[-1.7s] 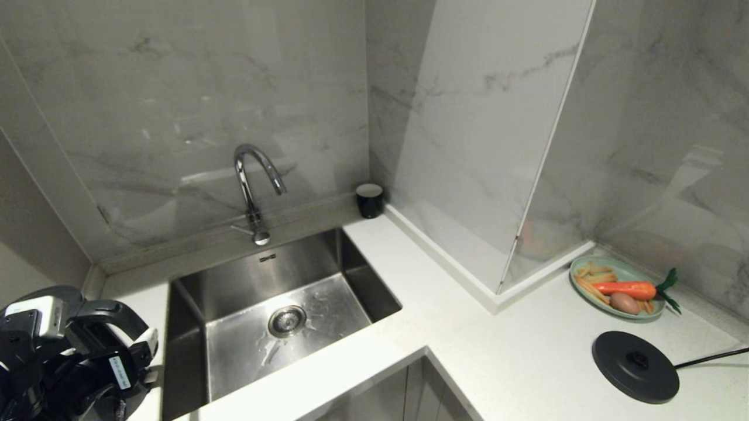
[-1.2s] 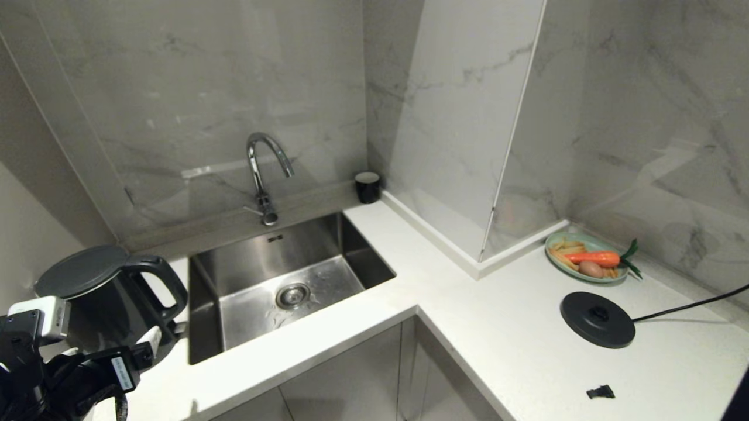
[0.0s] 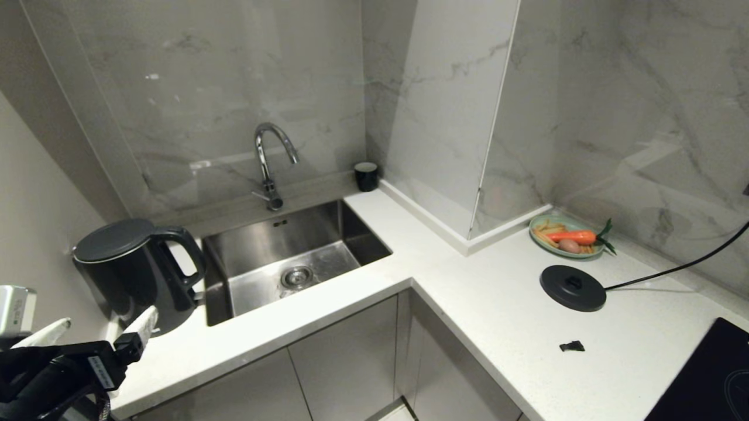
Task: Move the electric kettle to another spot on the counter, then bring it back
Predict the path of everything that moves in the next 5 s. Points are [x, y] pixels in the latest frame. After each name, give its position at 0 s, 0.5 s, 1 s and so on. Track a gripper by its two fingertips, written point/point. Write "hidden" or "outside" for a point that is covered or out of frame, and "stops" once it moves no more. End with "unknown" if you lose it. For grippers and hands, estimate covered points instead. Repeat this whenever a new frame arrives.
robot's left gripper: [62, 316]/[152, 302] outside/[91, 316] outside outside outside outside stops

